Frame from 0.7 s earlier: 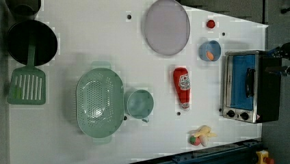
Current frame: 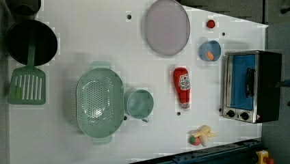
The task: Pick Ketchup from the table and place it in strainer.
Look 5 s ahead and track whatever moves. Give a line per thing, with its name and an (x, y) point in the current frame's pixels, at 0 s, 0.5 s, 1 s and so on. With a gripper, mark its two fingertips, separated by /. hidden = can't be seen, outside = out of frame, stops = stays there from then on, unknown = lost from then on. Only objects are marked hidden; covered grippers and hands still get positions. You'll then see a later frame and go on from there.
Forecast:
red ketchup bottle: (182, 87) (182, 87) (182, 87) (182, 87) (182, 87) (182, 87) (194, 82) (217, 75) (189, 83) (142, 94) (118, 98)
black two-finger gripper: (277, 84)/(269, 85) (230, 88)/(232, 86) (203, 88)/(208, 87) (190, 89)/(198, 88) (179, 91)/(188, 89) (174, 92)/(184, 91) (186, 88)/(194, 87) (206, 83)/(215, 82) (176, 92)/(186, 92) (132, 102)/(141, 103) (114, 101)/(122, 101)

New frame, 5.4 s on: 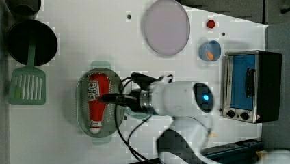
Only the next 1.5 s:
black two-finger gripper: (98, 99)/(106, 99) (159, 98)/(167, 98) (224, 77)/(233, 87) (251, 63)/(261, 85)

